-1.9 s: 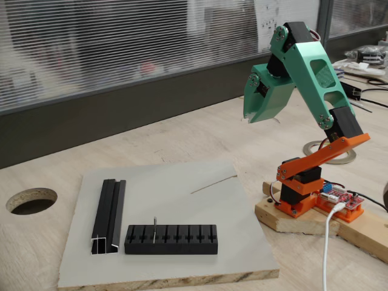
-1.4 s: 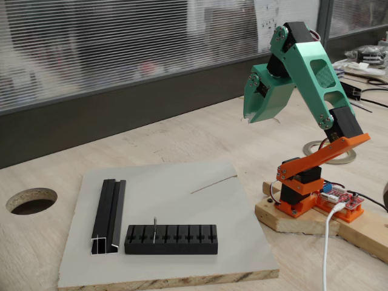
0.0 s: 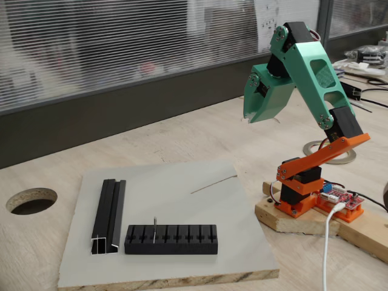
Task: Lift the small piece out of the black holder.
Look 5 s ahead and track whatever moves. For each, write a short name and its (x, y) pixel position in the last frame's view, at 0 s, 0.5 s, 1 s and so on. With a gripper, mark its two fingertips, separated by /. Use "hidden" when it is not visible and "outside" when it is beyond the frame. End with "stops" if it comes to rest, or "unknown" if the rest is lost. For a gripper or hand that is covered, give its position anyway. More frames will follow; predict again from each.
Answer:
gripper: (267, 132)/(271, 131) (267, 132)/(272, 131) (257, 137)/(261, 136) (232, 146)/(233, 144) (228, 153)/(229, 151) (227, 168)/(227, 166) (208, 180)/(208, 174) (176, 205)/(177, 195) (176, 222)/(178, 211) (162, 225)/(166, 215) (162, 228)/(166, 216)

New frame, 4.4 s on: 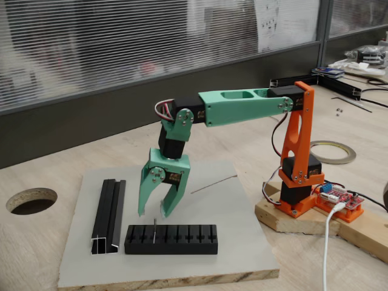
small metal piece: (155, 232) (155, 232) (155, 232) (155, 232) (155, 232) (158, 231) (161, 231) (159, 223) (152, 185) (156, 142) (166, 111)
gripper: (164, 225)/(167, 214) (162, 227)/(166, 216) (166, 236)/(169, 224) (166, 236)/(169, 225) (166, 236)/(169, 224) (166, 235)/(167, 232) (167, 237)/(167, 234) (165, 233)/(165, 231) (155, 194)/(156, 193) (155, 149)/(157, 148) (164, 117)/(166, 117)

